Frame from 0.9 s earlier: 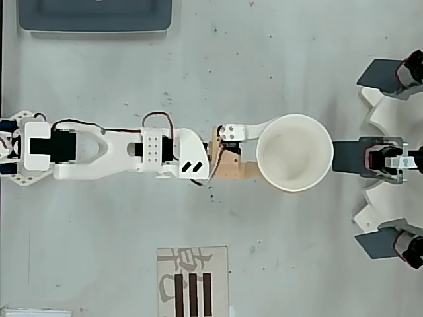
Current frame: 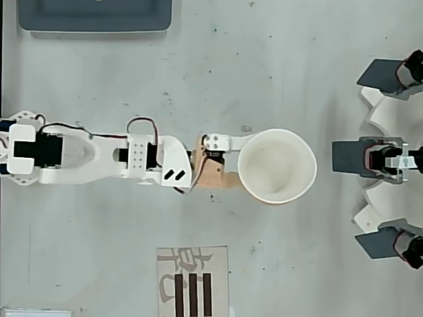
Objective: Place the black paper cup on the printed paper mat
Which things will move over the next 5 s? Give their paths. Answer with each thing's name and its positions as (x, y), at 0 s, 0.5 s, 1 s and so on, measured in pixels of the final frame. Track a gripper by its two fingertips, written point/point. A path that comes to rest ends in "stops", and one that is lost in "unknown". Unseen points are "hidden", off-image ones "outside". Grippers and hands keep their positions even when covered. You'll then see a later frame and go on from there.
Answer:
black paper cup with white interior: (276, 166) (251, 166) (225, 165) (201, 164) (186, 190) (173, 228) (169, 270) (175, 297) (186, 310) (190, 309) (192, 305)
gripper: (275, 165)/(275, 165) (252, 164)/(252, 164) (224, 162)/(224, 162) (202, 161)/(203, 161) (188, 187)/(188, 187) (175, 224)/(175, 224) (169, 264)/(169, 264) (176, 301)/(176, 300) (189, 310)/(189, 310) (194, 308)/(194, 308) (195, 309)/(196, 306)

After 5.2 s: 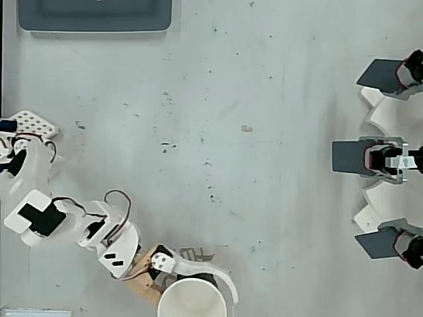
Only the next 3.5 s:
gripper: (193, 313)/(196, 304) (166, 312)/(179, 287) (147, 306)/(163, 282) (143, 298)/(161, 282) (165, 267)/(174, 263) (192, 206)/(194, 206) (219, 159)/(221, 159) (262, 140)/(263, 140)

